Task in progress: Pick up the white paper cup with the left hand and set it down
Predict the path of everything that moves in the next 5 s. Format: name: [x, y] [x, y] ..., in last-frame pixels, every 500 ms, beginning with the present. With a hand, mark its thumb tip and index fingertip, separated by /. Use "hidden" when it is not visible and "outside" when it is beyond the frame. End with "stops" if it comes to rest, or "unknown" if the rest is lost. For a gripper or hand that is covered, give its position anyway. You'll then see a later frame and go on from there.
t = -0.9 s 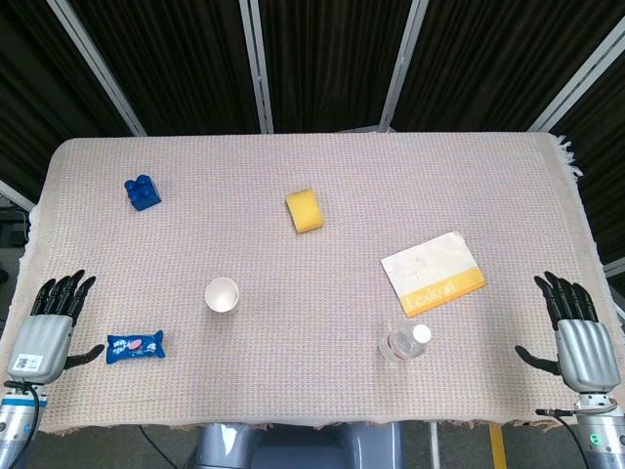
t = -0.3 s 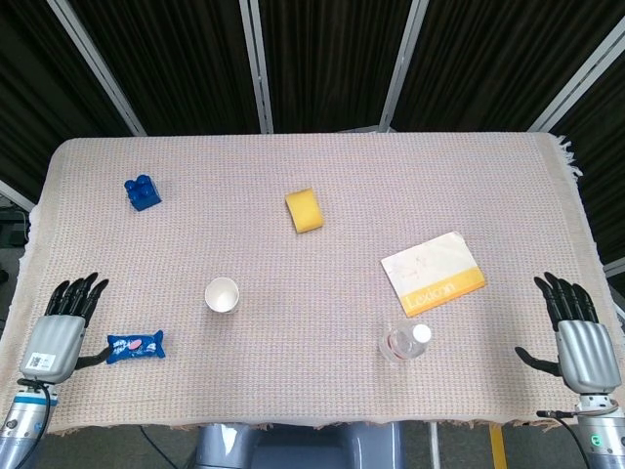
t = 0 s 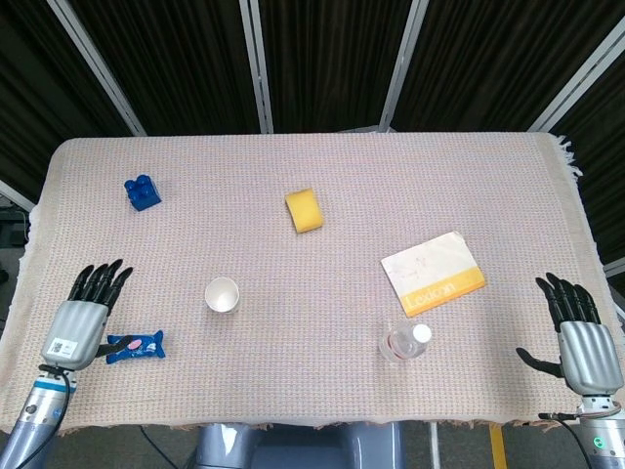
white paper cup: [223, 296] [223, 296] [223, 298] [224, 298] [211, 302] [205, 302] [202, 301] [204, 301] [218, 298] [232, 299] [230, 307]
left hand: [132, 338]/[133, 268] [182, 320]/[194, 263] [215, 321]/[227, 277] [226, 314]/[231, 282] [213, 313]/[212, 286] [207, 314]/[209, 279] [208, 316]/[214, 279] [212, 318]/[219, 287] [229, 310]/[230, 283] [244, 309]/[240, 283] [236, 319]/[233, 282]

